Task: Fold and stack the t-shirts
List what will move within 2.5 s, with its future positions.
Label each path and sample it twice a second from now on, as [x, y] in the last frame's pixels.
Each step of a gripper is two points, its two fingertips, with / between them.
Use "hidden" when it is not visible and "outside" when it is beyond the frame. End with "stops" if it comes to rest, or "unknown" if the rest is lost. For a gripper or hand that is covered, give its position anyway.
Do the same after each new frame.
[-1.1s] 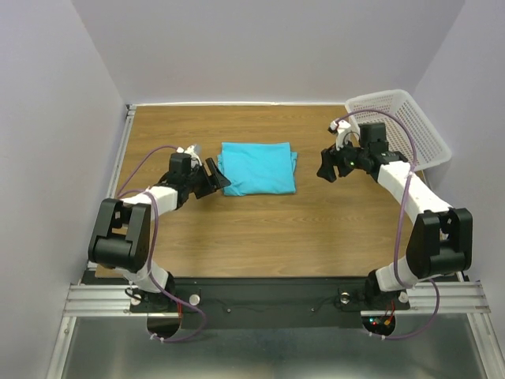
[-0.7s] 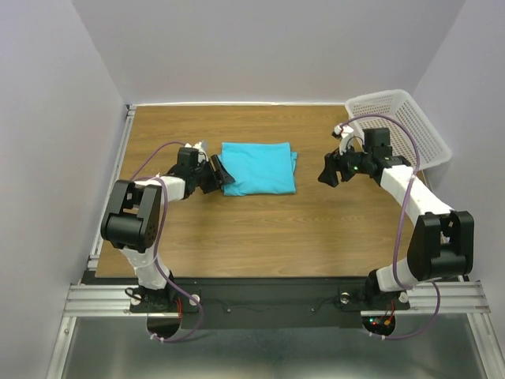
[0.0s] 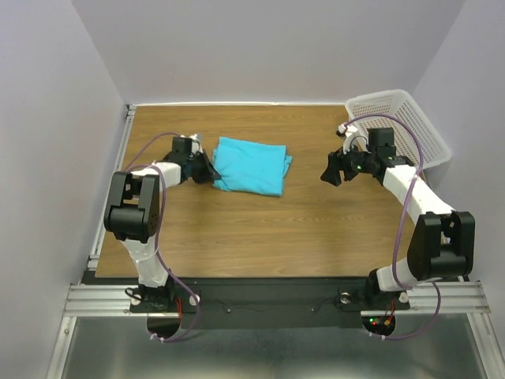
folded turquoise t-shirt: [251, 167] [188, 157] [164, 158] stops
left gripper: [216, 173]/[219, 178] [155, 160]/[156, 165] [139, 161]/[141, 167] [134, 134]/[140, 146] [165, 144]/[164, 168] [178, 160]/[173, 181]
right gripper: [321, 178]/[337, 186] [322, 179]/[338, 186] [322, 179]/[338, 186] [324, 178]/[339, 186] [339, 166]/[348, 179] [354, 166]/[367, 171]

